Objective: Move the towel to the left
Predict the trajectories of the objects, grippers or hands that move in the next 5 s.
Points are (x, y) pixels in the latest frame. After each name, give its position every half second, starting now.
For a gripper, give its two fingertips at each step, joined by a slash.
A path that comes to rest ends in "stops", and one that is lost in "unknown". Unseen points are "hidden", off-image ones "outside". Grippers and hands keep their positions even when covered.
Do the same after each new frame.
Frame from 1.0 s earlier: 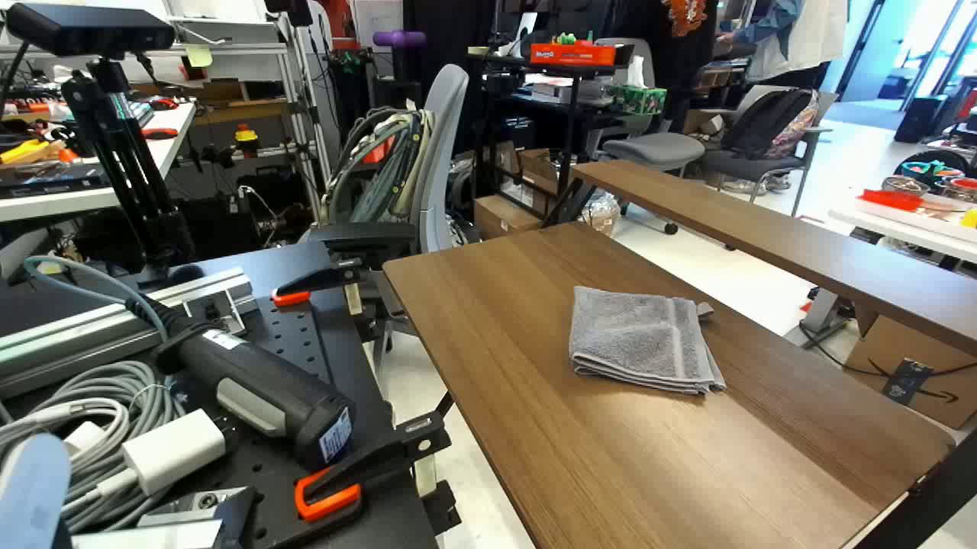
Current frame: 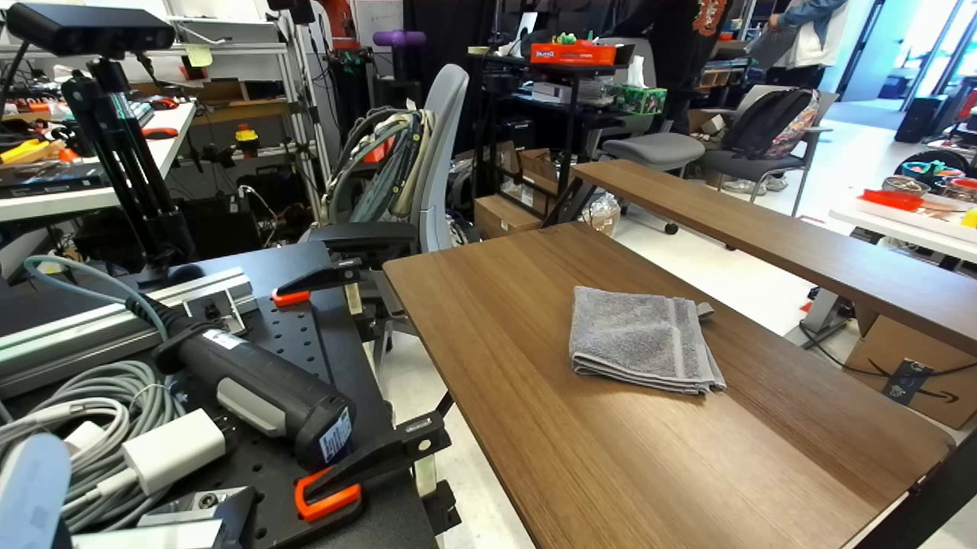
folded gray towel: (644, 340) (644, 340) (644, 340) (644, 340) (644, 340) (644, 340) (644, 340) (644, 340) (642, 339) (628, 329) (607, 316)
gripper: (289, 4)/(307, 19) (377, 8)/(384, 9) (500, 76)/(501, 69) (577, 183)/(574, 164) (613, 264)/(608, 239) (629, 321)/(624, 292) (642, 331)/(636, 302) (624, 324)/(628, 293) (626, 346)/(632, 313) (616, 357)/(622, 324) (590, 338)/(594, 309)

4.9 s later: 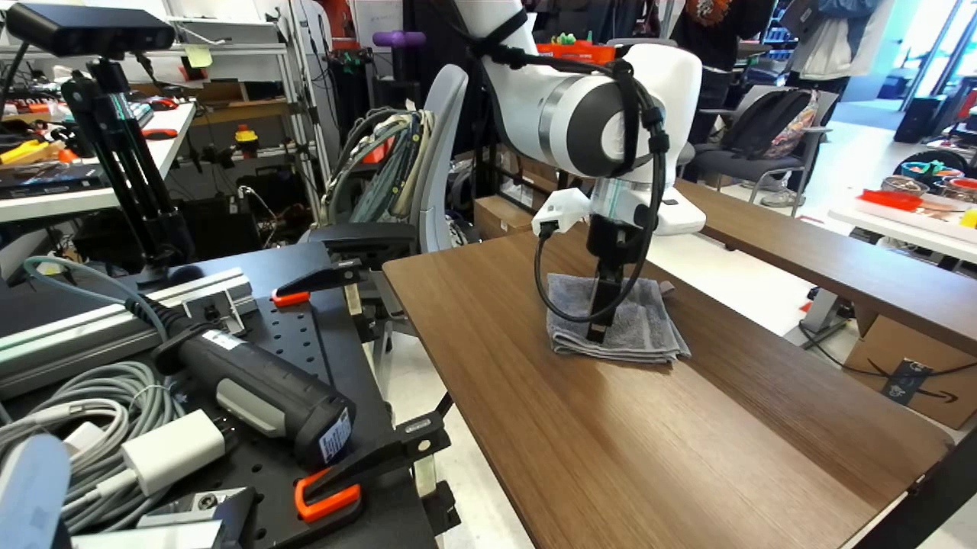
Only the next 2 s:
folded gray towel: (612, 319) (577, 297) (549, 280) (546, 276) (544, 271)
gripper: (594, 341)/(598, 311) (561, 321)/(563, 295) (534, 308)/(535, 285) (534, 293)/(536, 268) (514, 285)/(516, 258)

